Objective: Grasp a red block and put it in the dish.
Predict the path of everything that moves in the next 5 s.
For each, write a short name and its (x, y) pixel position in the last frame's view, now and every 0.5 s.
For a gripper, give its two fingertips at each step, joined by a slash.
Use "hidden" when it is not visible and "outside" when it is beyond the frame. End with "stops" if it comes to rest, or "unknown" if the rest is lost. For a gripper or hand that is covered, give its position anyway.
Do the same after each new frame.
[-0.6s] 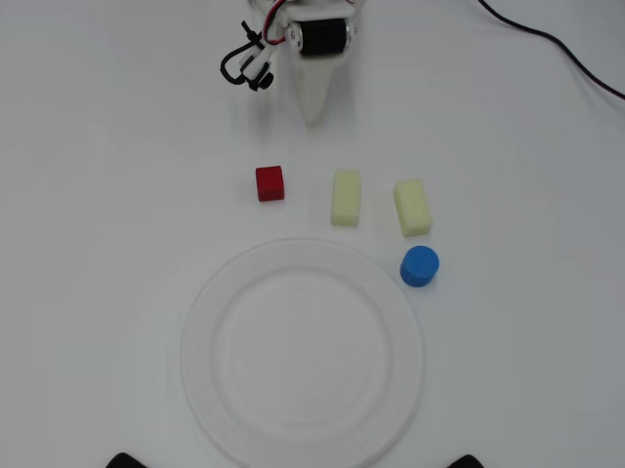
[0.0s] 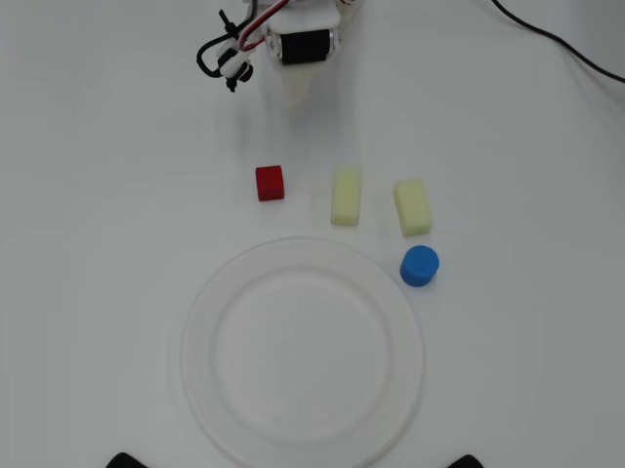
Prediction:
red block: (270, 183) (268, 182) (267, 180) (268, 189) (279, 243) (287, 286) (293, 310) (296, 321) stops
white robot gripper: (293, 108)/(294, 104) (285, 140)/(286, 128) (276, 172)/(277, 152) (273, 208)/(273, 182) (288, 263)/(286, 240) (298, 307)/(295, 285) (306, 325)/(299, 300) (315, 288)/(305, 261) (317, 204)/(306, 179) (317, 149)/(304, 128) (308, 135)/(306, 123)

